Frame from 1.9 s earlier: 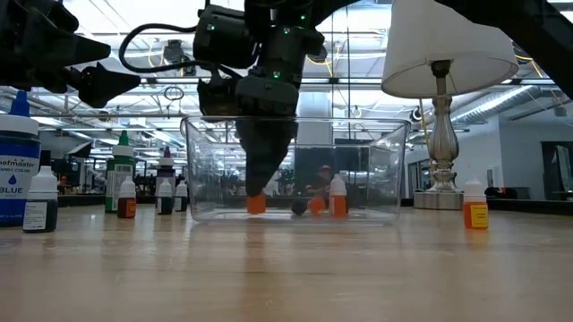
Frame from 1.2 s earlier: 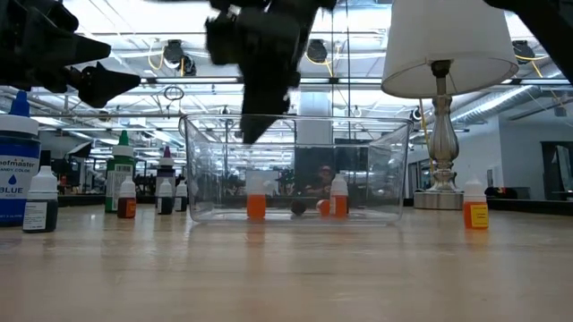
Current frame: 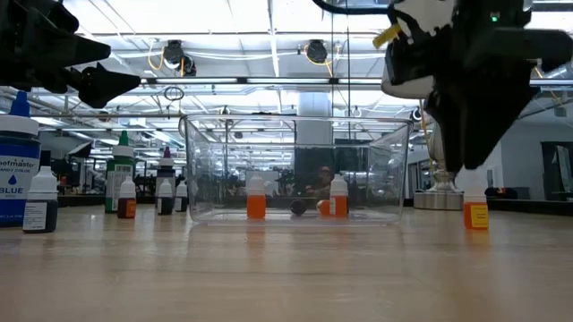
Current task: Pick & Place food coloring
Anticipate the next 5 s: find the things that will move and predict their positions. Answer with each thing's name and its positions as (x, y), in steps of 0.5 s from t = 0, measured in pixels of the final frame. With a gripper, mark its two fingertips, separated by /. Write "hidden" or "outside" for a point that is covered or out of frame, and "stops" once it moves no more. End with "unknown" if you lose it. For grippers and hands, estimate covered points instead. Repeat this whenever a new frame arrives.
yellow-label dropper bottle: (475, 203) (475, 203) (475, 203) (475, 203) (478, 183) (443, 82) (320, 24) (285, 107) (281, 163) (289, 183) (283, 189)
robot's right gripper: (466, 158)/(453, 159) (474, 187)/(459, 184) (478, 204)/(462, 197) (482, 202)/(472, 199) (490, 187)/(486, 186) (433, 77)/(432, 78) (308, 23)/(309, 25) (304, 128)/(302, 129) (297, 168)/(296, 169) (298, 188)/(297, 189) (289, 172)/(288, 176)

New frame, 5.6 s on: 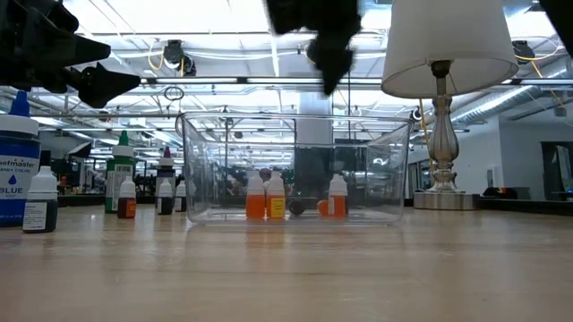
purple-label dropper bottle: hidden hidden hidden hidden hidden hidden (515, 154) (396, 39) (359, 117) (346, 156) (353, 173)
robot's right gripper: (339, 78)/(339, 90) (516, 74)/(507, 84) outside outside outside outside (503, 158)/(500, 160) (380, 30)/(379, 34) (362, 124)/(361, 126) (352, 161)/(351, 163) (366, 187)/(365, 189)

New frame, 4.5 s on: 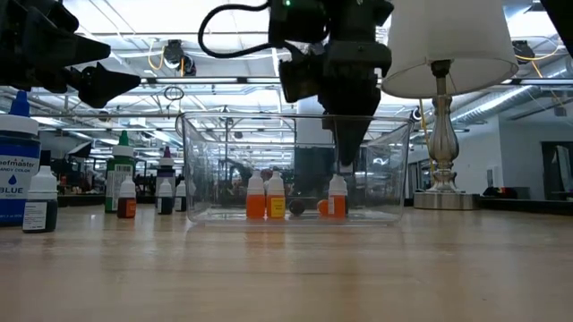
clear plastic bin: (295, 168) (302, 169) (309, 170) stops
plain orange dropper bottle: (255, 197) (261, 197) (267, 197) stops
yellow-label dropper bottle: (276, 197) (281, 197) (286, 197) stops
purple-label dropper bottle: (346, 156) (353, 173) (361, 191) (349, 204) (342, 209) stops
dark brown dropper bottle: (296, 207) (306, 207) (315, 207) stops
robot's left gripper: (144, 78)/(115, 51) (144, 78)/(115, 51) (144, 78)/(115, 51) (144, 78)/(115, 51) (144, 79)/(115, 51) (144, 79)/(115, 51) (144, 79)/(115, 51) (144, 80)/(115, 52) (144, 80)/(115, 52) (144, 80)/(115, 52) (147, 67)/(133, 39)
robot's right gripper: (352, 161)/(351, 163) (366, 187)/(365, 189) (367, 183)/(365, 188) (353, 98)/(352, 113) outside (441, 18)/(430, 35) (476, 25)/(460, 42) (477, 45)/(459, 60) (477, 66)/(459, 79) stops

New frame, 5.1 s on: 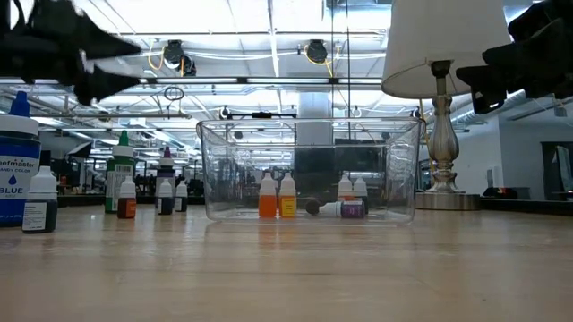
clear plastic bin: (311, 170) (311, 170) (311, 170) (311, 170) (319, 170) (336, 170) (343, 169) stops
plain orange dropper bottle: (268, 197) (268, 197) (268, 197) (268, 197) (274, 197) (286, 197) (292, 197) stops
yellow-label dropper bottle: (287, 197) (287, 197) (287, 197) (287, 197) (293, 197) (306, 197) (314, 197) stops
purple-label dropper bottle: (342, 209) (342, 209) (342, 209) (342, 209) (350, 209) (364, 210) (370, 210) stops
small dark dropper bottle: (181, 197) (181, 197) (181, 197) (181, 197) (181, 197) (181, 197) (181, 197) (182, 197) (184, 195) (213, 142) (256, 101)
dark brown dropper bottle: (312, 207) (312, 207) (312, 207) (312, 207) (318, 207) (338, 207) (356, 207) (342, 207) stops
orange bottle with white label: (346, 196) (346, 196) (346, 196) (346, 196) (352, 196) (366, 196) (375, 196) stops
black dropper bottle with white cap: (360, 196) (360, 196) (360, 196) (360, 196) (367, 196) (386, 196) (399, 196) stops
robot's left gripper: (143, 80)/(145, 52) (142, 80)/(162, 58) (165, 107)/(192, 103) (187, 157)/(209, 157) (179, 181)/(203, 184) (175, 199)/(198, 205) (174, 199)/(196, 206) (179, 200)/(190, 204) (183, 201)/(187, 202) (199, 153)/(202, 154) (269, 73)/(271, 72)

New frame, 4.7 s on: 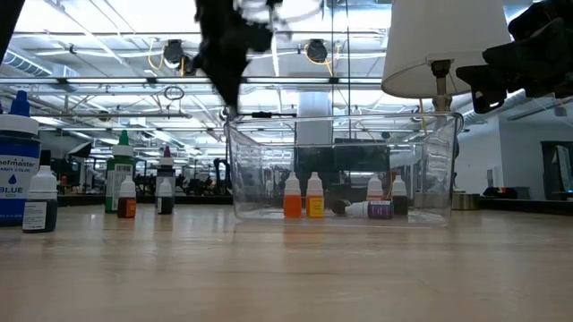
small dark dropper bottle: (231, 106) (273, 97) (297, 147) (294, 184) hidden hidden (295, 194) stops
robot's left gripper: (233, 108)/(236, 108) (278, 99)/(280, 98) (299, 149)/(300, 148) (296, 191)/(298, 191) (295, 192)/(300, 192) (278, 136)/(283, 135) (215, 114)/(225, 114) (179, 165)/(196, 165) (168, 188)/(188, 188) (166, 193)/(186, 194) (168, 194)/(184, 194)

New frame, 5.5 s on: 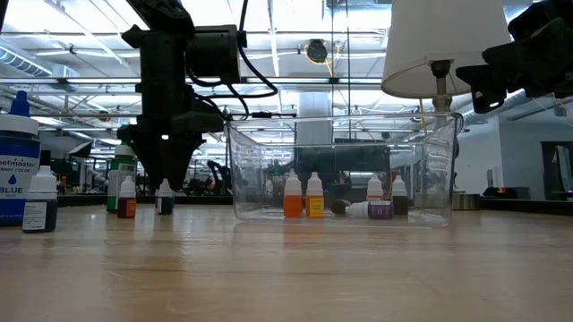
clear plastic bin: (343, 169) (343, 169) (343, 169) (343, 169) (343, 169) (343, 169) (343, 169) (340, 169) (335, 170) (329, 170) (329, 170)
plain orange dropper bottle: (292, 197) (292, 197) (292, 197) (292, 197) (292, 197) (292, 197) (292, 197) (290, 197) (285, 197) (281, 197) (280, 197)
yellow-label dropper bottle: (314, 197) (314, 197) (314, 197) (314, 197) (314, 197) (314, 197) (314, 197) (312, 197) (308, 196) (303, 196) (303, 196)
purple-label dropper bottle: (370, 210) (370, 210) (370, 210) (370, 210) (370, 210) (370, 210) (370, 210) (367, 210) (362, 210) (357, 209) (356, 209)
small dark dropper bottle: (165, 198) (165, 198) (165, 198) (167, 198) (196, 167) (232, 98) (261, 118) (275, 147) (272, 169) (270, 192) (269, 195)
dark brown dropper bottle: (340, 207) (340, 207) (340, 207) (340, 207) (340, 207) (340, 207) (340, 207) (338, 207) (333, 207) (327, 207) (327, 207)
orange bottle with white label: (375, 196) (375, 196) (375, 196) (375, 196) (375, 196) (375, 196) (375, 196) (373, 196) (367, 196) (362, 196) (361, 196)
black dropper bottle with white cap: (399, 196) (399, 196) (399, 196) (399, 196) (399, 196) (399, 196) (399, 196) (397, 196) (391, 196) (386, 196) (385, 196)
robot's left gripper: (169, 193)/(184, 194) (169, 194)/(184, 195) (170, 195)/(182, 196) (174, 195)/(178, 195) (199, 165)/(202, 165) (234, 95)/(237, 93) (269, 99)/(271, 97) (279, 162)/(281, 161) (276, 180)/(280, 178) (270, 160)/(279, 155) (210, 110)/(218, 107)

